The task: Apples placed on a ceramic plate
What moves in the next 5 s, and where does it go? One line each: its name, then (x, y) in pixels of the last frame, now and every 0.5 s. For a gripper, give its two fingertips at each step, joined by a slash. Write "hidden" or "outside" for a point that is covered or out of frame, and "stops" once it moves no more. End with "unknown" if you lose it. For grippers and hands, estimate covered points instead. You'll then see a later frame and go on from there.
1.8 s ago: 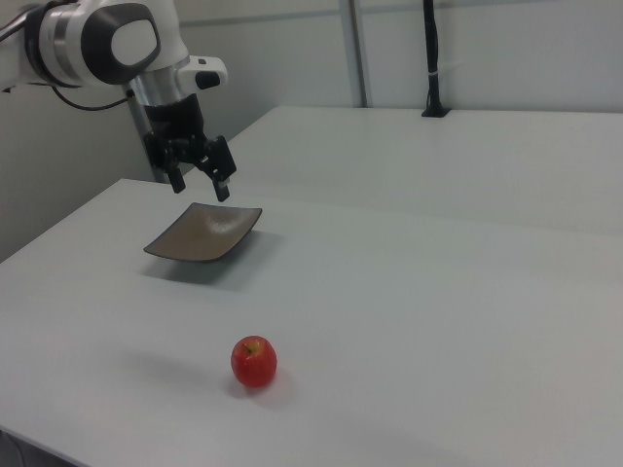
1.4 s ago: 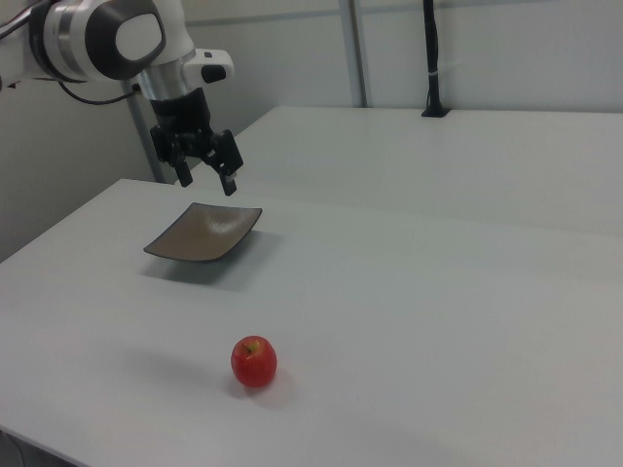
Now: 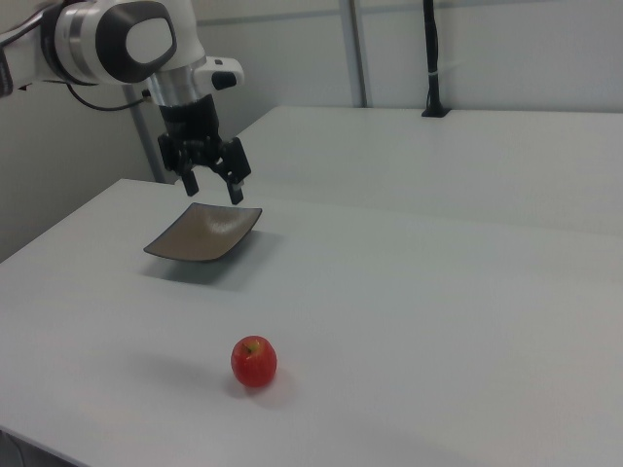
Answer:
red apple: (254, 362) (254, 362) (254, 362) (254, 362) (254, 362) (254, 362) (254, 362) (250, 362) (234, 307) (216, 247) (204, 213)
gripper: (238, 202)/(197, 195) (269, 234)/(220, 233) (277, 284)/(226, 283) (272, 338)/(221, 334) (299, 367)/(248, 361) (297, 366)/(246, 361) (275, 361)/(227, 359) (274, 366)/(228, 366) (272, 360)/(235, 360) (257, 273)/(220, 273) (203, 210)/(168, 211)

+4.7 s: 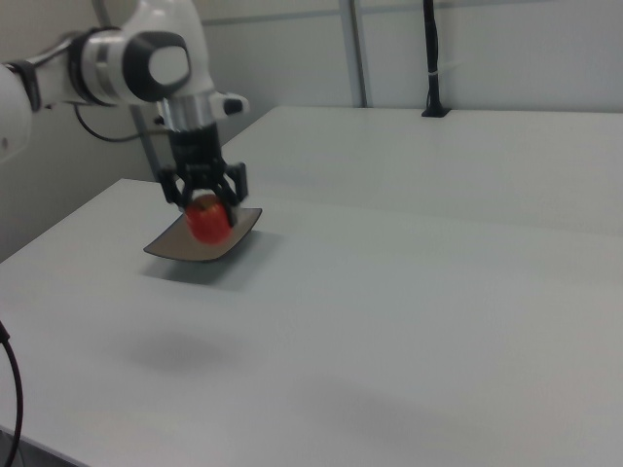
red apple: (208, 219) (201, 209) (193, 198) (190, 198) (193, 211) (195, 223) (198, 228) (201, 226) stops
gripper: (234, 228)/(198, 228) (197, 200)/(165, 200) (206, 187)/(179, 183) (210, 217)/(186, 211) (212, 232)/(188, 226) (214, 233)/(189, 227) (218, 237)/(187, 231) (216, 213)/(184, 208) (211, 175)/(178, 170) (192, 154)/(159, 148) (162, 184)/(128, 174)

